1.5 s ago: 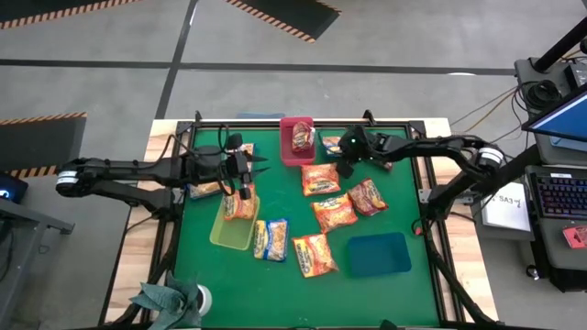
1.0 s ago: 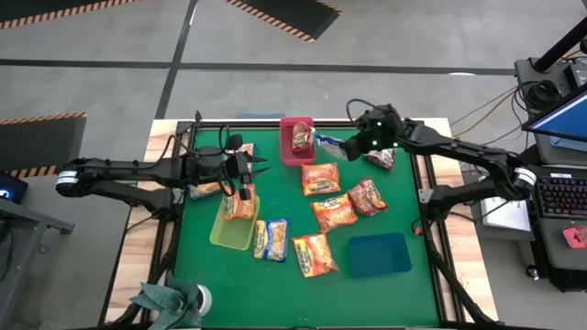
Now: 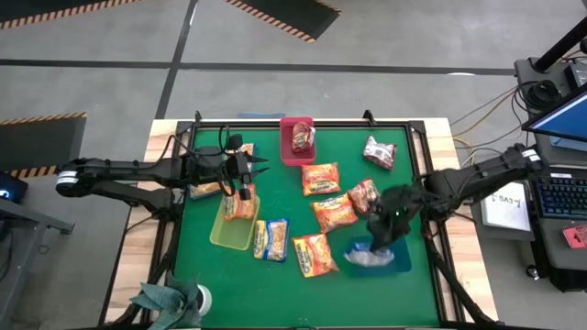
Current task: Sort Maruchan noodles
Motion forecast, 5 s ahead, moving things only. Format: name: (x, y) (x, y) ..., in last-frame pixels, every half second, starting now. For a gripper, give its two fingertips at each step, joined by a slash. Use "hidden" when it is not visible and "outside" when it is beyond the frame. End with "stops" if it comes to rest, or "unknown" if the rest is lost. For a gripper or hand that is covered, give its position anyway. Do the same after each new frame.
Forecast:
dark red and white noodle packet: (380, 152) (380, 152) (380, 152) (380, 152) (380, 152) (380, 152) (380, 152) (381, 153) (377, 153) (357, 152) (321, 138)
robot's right gripper: (373, 254)/(373, 254) (382, 261)/(382, 261) (378, 263)/(378, 263) (377, 265)/(380, 262) (352, 231)/(357, 227) (355, 179)/(360, 176) (372, 152)/(378, 149) (372, 160)/(378, 157) (372, 160)/(372, 159) (350, 154)/(350, 153) (324, 139)/(324, 139)

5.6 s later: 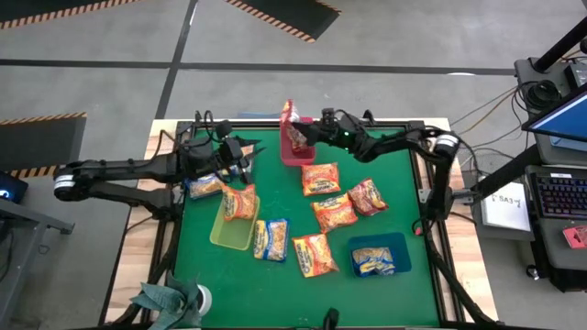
dark red and white noodle packet: (292, 124) (278, 125) (279, 122) (283, 126) (285, 127) stops
robot's left gripper: (261, 141)/(264, 146) (255, 143)/(257, 148) (255, 144)/(257, 150) (255, 145)/(257, 150) (255, 145)/(257, 151) (255, 145)/(257, 151) (255, 146)/(257, 151) (255, 146)/(257, 151) (248, 144)/(250, 149) (231, 139)/(234, 145) (229, 140)/(232, 145)
robot's right gripper: (292, 122)/(292, 122) (279, 125)/(279, 125) (281, 124)/(281, 124) (285, 130)/(285, 130) (286, 132)/(286, 132) (285, 136)/(286, 136) (284, 135)/(286, 134) (287, 134)/(292, 131) (278, 124)/(284, 120) (270, 120)/(280, 113) (273, 125)/(283, 119)

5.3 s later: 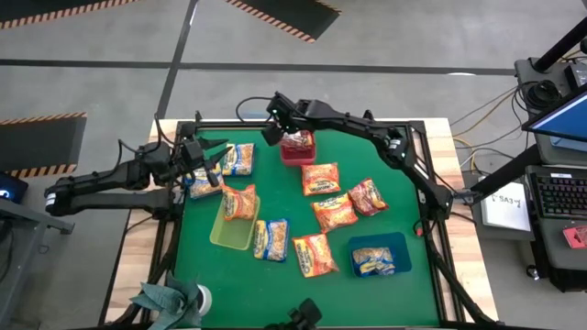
robot's right gripper: (275, 130)/(285, 123) (279, 129)/(285, 124) (278, 126)/(278, 126) (270, 124)/(270, 124) (276, 115)/(276, 115) (288, 121)/(288, 121) (278, 122)/(278, 122) (282, 126)/(282, 126) (286, 136)/(290, 126) (286, 150)/(290, 134) (284, 153)/(288, 139)

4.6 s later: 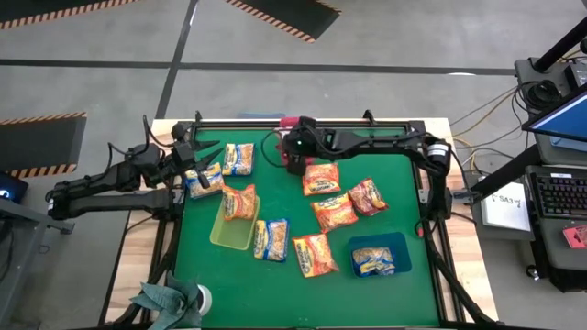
dark red and white noodle packet: (290, 138) (291, 137) (290, 136) (288, 131) (286, 123) (289, 127) (284, 128) (285, 129) (285, 130) stops
robot's left gripper: (221, 142)/(224, 147) (222, 142)/(224, 147) (222, 142)/(224, 147) (222, 142)/(224, 147) (222, 142)/(224, 147) (222, 142)/(224, 147) (222, 142)/(225, 147) (222, 142)/(225, 147) (225, 143)/(228, 148) (240, 143)/(242, 148) (261, 145)/(264, 149)
robot's right gripper: (286, 152)/(290, 136) (282, 152)/(287, 138) (285, 143)/(288, 137) (284, 135)/(284, 135) (287, 122)/(287, 122) (289, 127)/(289, 127) (284, 129)/(284, 129) (283, 132)/(284, 132) (282, 134)/(289, 131) (296, 141)/(303, 135) (322, 144)/(328, 135)

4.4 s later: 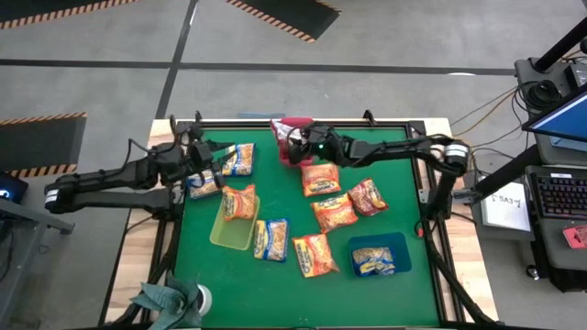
robot's left gripper: (236, 144)/(239, 149) (258, 147)/(260, 151) (263, 139)/(270, 144) (272, 136)/(284, 139) (276, 136)/(287, 138) (277, 135)/(284, 136) (285, 125)/(285, 125) (288, 121)/(289, 121) (282, 130)/(288, 134) (276, 130)/(289, 135) (272, 127)/(285, 134)
robot's right gripper: (292, 138)/(299, 132) (318, 143)/(324, 135) (332, 143)/(338, 134) (333, 147)/(339, 137) stops

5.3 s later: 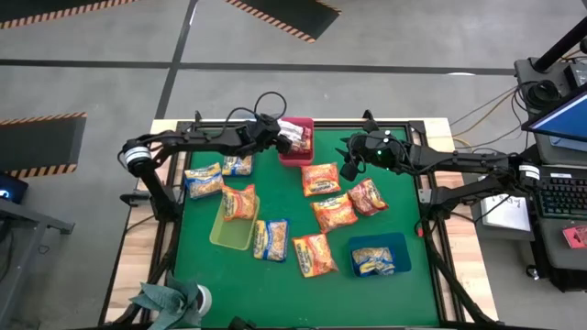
dark red noodle packet: (301, 138) (299, 139) (298, 140) (298, 140) (298, 140) (298, 140) hidden hidden (288, 139) stops
robot's left gripper: (271, 130)/(284, 136) (274, 133)/(281, 136) (279, 124)/(280, 125) (278, 116)/(278, 116) (268, 127)/(268, 127) (296, 130)/(296, 130) (310, 140)/(310, 140) (299, 135)/(299, 135) (301, 121)/(301, 121) (298, 123)/(298, 123) (295, 132)/(295, 132)

